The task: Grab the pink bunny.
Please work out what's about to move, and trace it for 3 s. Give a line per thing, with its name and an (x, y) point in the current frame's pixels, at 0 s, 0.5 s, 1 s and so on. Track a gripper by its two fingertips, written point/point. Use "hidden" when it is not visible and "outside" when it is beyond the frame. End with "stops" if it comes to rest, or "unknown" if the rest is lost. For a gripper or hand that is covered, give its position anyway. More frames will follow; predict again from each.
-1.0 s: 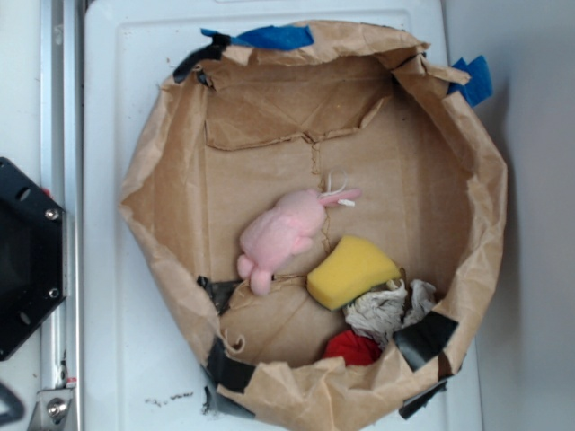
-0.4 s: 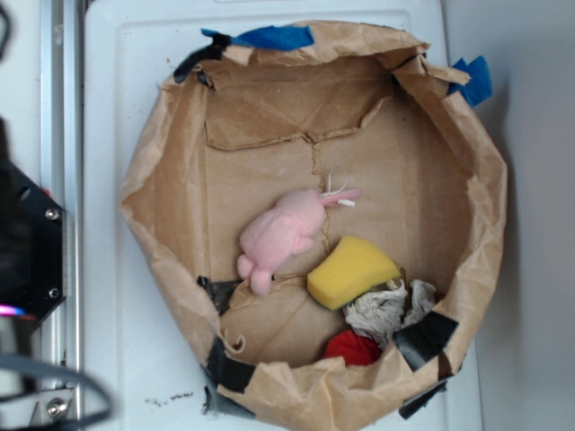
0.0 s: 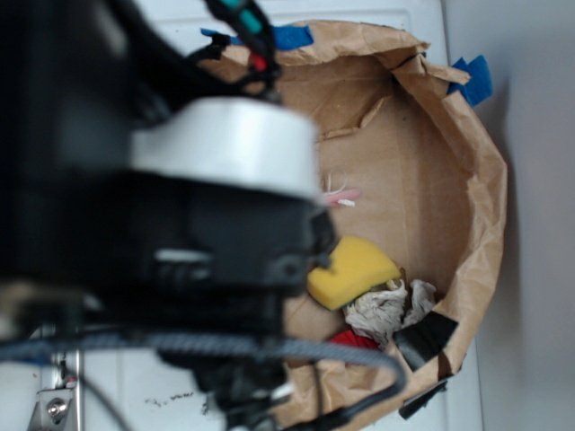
pink plush bunny: (284, 233) (284, 233) (284, 233) (288, 240) (290, 253) (292, 262) (289, 269)
yellow sponge: (351, 271) (351, 271) (351, 271) (356, 273) (359, 278) (357, 280) (355, 284)
black robot gripper: (211, 242)/(229, 346) (265, 197)/(290, 270) (268, 193)/(292, 253) (277, 214)/(302, 264) (284, 232)/(303, 273) (293, 239)/(305, 281) (298, 246)/(305, 290)

